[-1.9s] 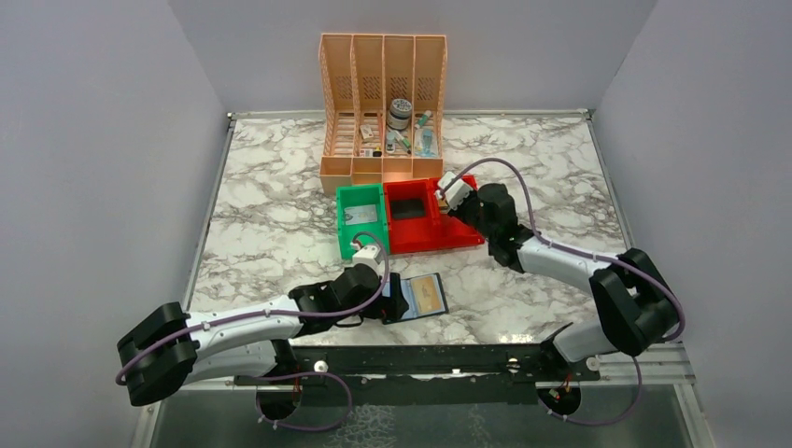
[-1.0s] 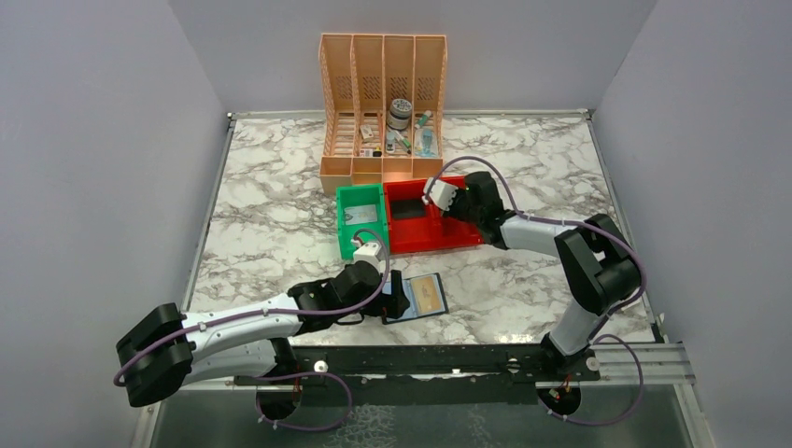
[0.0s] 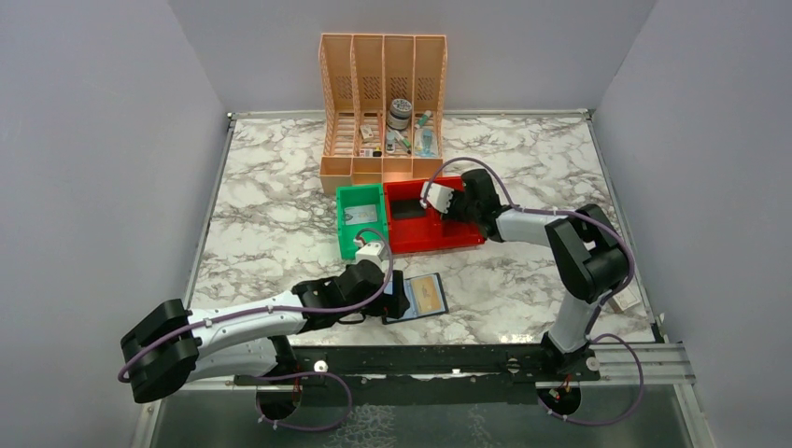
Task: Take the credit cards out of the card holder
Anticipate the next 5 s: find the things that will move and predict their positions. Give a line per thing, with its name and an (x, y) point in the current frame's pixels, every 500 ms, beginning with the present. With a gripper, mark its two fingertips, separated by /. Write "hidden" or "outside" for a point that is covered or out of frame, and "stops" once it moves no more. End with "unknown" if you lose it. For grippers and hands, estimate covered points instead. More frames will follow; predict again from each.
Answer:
robot's left gripper: (379, 299)/(409, 304) (380, 299)/(410, 304) (380, 298)/(410, 303) (381, 296)/(411, 301) (392, 286)/(421, 291) (389, 285)/(417, 289) (392, 290)/(419, 293) (394, 291)/(420, 295) (404, 293)/(423, 295) (411, 297)/(422, 297) (414, 299)/(420, 299)
robot's right gripper: (452, 205)/(453, 202) (451, 207)/(454, 199) (451, 208)/(454, 198) (452, 210)/(456, 199) (457, 183)/(485, 172) (440, 240)/(461, 233) (438, 274)/(448, 272) (436, 284)/(442, 283) (434, 286)/(436, 286) stops

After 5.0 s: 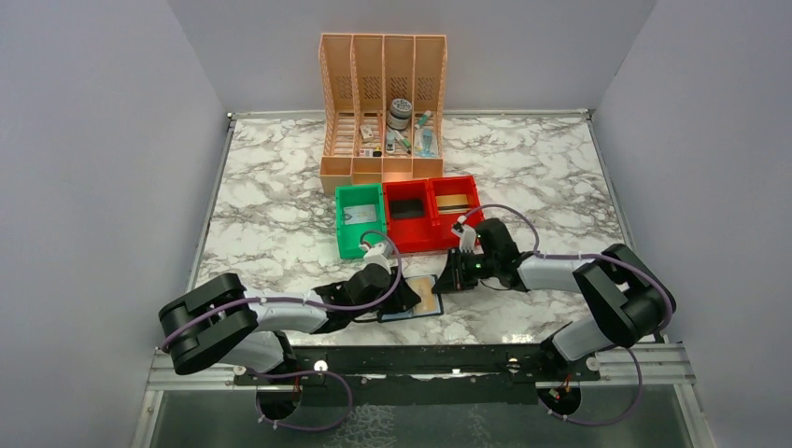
robot's left gripper: (414, 299)/(420, 299) (410, 297)/(418, 296) (409, 296)/(416, 295) (405, 293)/(410, 292) (412, 291)/(412, 291) (405, 294)/(405, 294) stops

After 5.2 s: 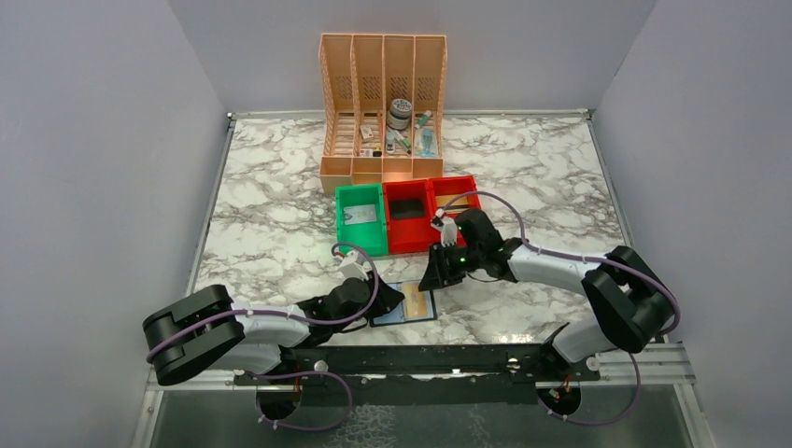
gold credit card: (415, 301) (413, 301) (411, 301) (409, 302) (408, 302) (406, 303) (405, 303) (403, 303) stops
robot's right gripper: (420, 288)/(424, 287) (420, 297)/(423, 296) (419, 297)/(423, 296) (419, 296)/(422, 296) (419, 296)/(422, 295) (412, 296)/(416, 295) (411, 300)/(415, 300) (411, 300)/(414, 299) (411, 300)/(414, 299) (412, 295)/(416, 294) (407, 298)/(411, 297)

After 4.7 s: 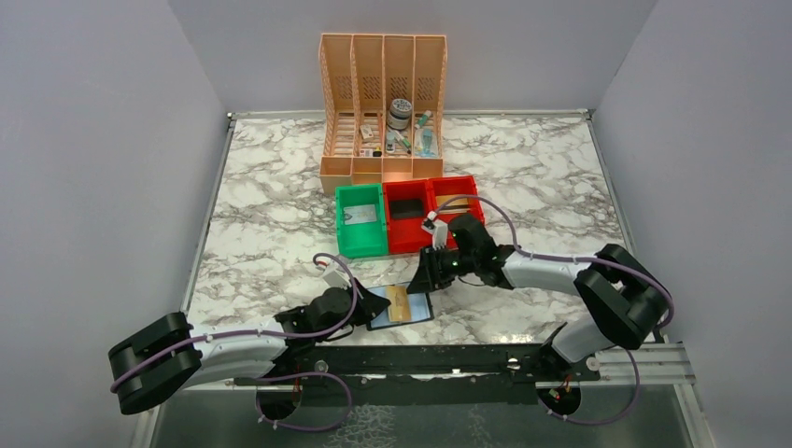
gold credit card: (397, 303) (397, 303) (398, 303) (397, 301) (392, 291) (396, 282) (402, 276) (409, 276) (411, 274) (422, 260) (459, 207)
robot's left gripper: (389, 301)/(389, 301) (389, 302)/(392, 301) (393, 304)/(397, 303) (398, 303)/(398, 303) (387, 292)/(387, 292) (391, 293)/(391, 293) (401, 280)/(401, 280) (407, 279)/(407, 279) (407, 277)/(407, 277) (400, 281)/(407, 280) (390, 288)/(407, 287)
robot's right gripper: (408, 291)/(412, 290) (407, 299)/(411, 298) (407, 298)/(411, 297) (407, 297)/(411, 296) (413, 282)/(419, 280) (431, 257)/(446, 255) (421, 277)/(426, 275) (408, 280)/(409, 278) (411, 275)/(412, 274) (423, 263)/(423, 263) (459, 207)/(459, 207)

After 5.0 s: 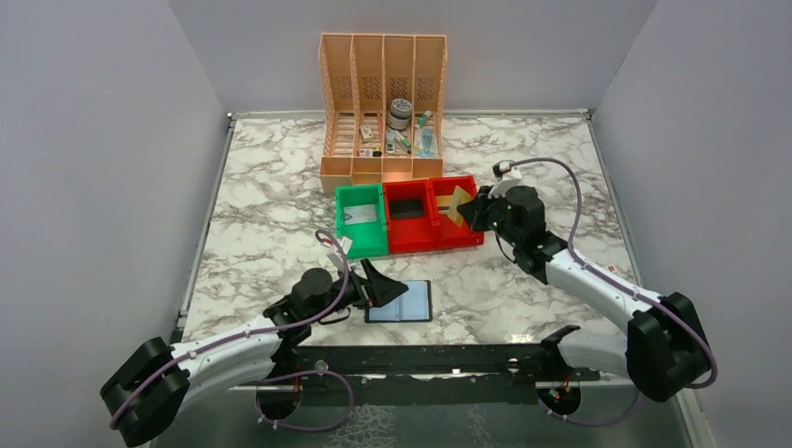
robot's left gripper: (390, 288)/(407, 287) (384, 285)/(408, 286) (376, 293)/(404, 295) (377, 290)/(405, 293) (376, 291)/(405, 294) (377, 290)/(405, 293) (378, 289)/(405, 292) (374, 291)/(402, 293) (367, 297)/(393, 298) (369, 299)/(388, 300) (372, 301)/(383, 301)
robot's right gripper: (460, 207)/(460, 207) (467, 192)/(467, 192) (461, 199)/(461, 199) (455, 198)/(455, 198) (451, 202)/(453, 196) (449, 207)/(454, 192) (445, 198)/(454, 181) (423, 231)/(431, 227) (414, 286)/(423, 285) (418, 297)/(427, 296) (419, 299)/(419, 299)

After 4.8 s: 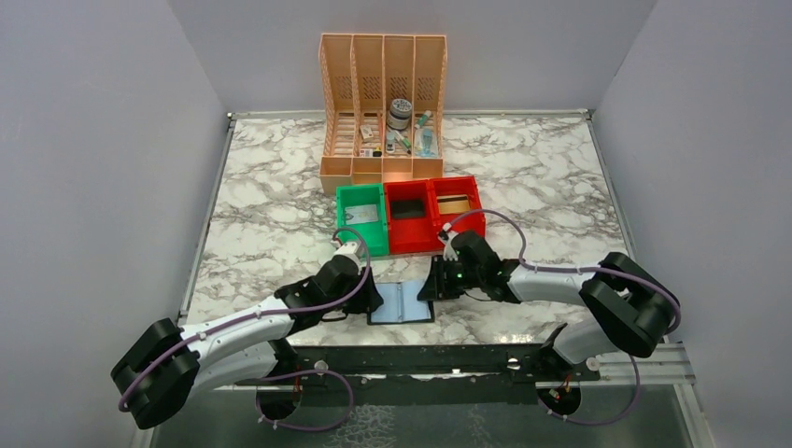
robot's left gripper: (371, 301)/(384, 301) (373, 300)/(383, 300) (376, 300)/(383, 300) (373, 299)/(387, 300) (380, 297)/(393, 298) (384, 301)/(400, 302) (377, 301)/(395, 302) (384, 301)/(396, 302) (395, 301)/(396, 301) (393, 304)/(393, 304) (383, 300)/(399, 301)
robot's right gripper: (419, 297)/(422, 297) (408, 297)/(408, 297) (405, 298)/(405, 298) (415, 297)/(415, 297) (416, 296)/(416, 296) (416, 296)/(416, 296) (416, 296)/(416, 296) (415, 297)/(416, 297) (415, 297)/(415, 297) (416, 297)/(417, 297) (428, 285)/(439, 284)

